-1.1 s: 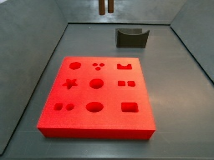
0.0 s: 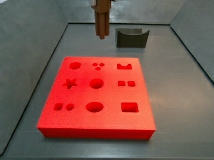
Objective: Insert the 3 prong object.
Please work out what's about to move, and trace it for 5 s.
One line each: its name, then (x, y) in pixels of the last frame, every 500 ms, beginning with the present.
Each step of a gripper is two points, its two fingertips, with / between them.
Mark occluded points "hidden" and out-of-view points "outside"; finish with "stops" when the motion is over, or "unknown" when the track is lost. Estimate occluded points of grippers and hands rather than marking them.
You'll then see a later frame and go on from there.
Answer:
brown three-prong peg: (102, 11) (104, 19) (106, 31) (102, 40) (100, 42) (101, 46) (98, 49) (99, 54) (99, 58) (99, 59) (97, 64)
robot gripper: (94, 6)/(112, 2) (96, 15)/(114, 11) (98, 28)/(116, 24) (95, 37)/(112, 33) (94, 40)/(110, 36) (94, 45)/(111, 40) (92, 47)/(108, 43) (93, 52)/(109, 48) (93, 57)/(109, 53) (93, 58)/(108, 54) (90, 64)/(105, 59)

